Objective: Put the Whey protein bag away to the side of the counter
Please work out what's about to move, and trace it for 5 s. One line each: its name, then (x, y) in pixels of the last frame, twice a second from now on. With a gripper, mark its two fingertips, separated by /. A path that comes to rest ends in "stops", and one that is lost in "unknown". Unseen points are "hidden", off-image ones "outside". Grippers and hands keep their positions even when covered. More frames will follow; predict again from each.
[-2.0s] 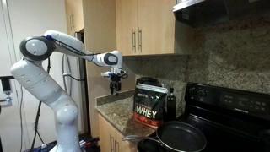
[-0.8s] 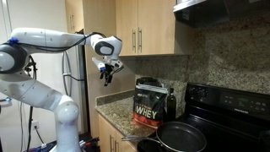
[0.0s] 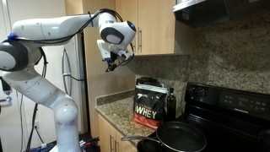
gripper: (108, 72)/(104, 62) (107, 62)/(105, 51) (107, 62)/(105, 51) (116, 67)/(114, 57) (125, 75)/(124, 65) (140, 83)/(140, 75) (142, 84)/(143, 77) (150, 91)/(151, 84) (150, 93)/(152, 87) (152, 95)/(153, 92) (153, 95)/(153, 95)

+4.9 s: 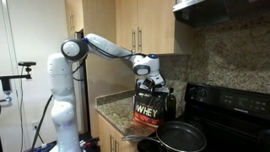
black and red whey protein bag: (149, 106) (146, 103) (126, 89) (114, 85) (108, 88) (104, 87) (110, 88) (115, 89) (119, 93) (124, 92) (125, 91)
gripper: (153, 95)/(153, 95) (147, 90)/(147, 90) (129, 76)/(129, 76) (119, 72)/(119, 72) (107, 73)/(107, 73) (108, 79)/(108, 79) (114, 79)/(114, 79) (115, 77)/(115, 77) (121, 83)/(121, 82) (123, 82)/(123, 82) (124, 83)/(124, 83)

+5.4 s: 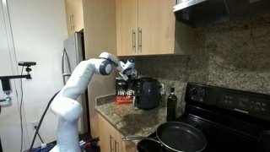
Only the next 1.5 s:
gripper: (127, 82)/(127, 82) (131, 82)/(131, 82) (131, 79)/(129, 77) (124, 81)/(123, 76)

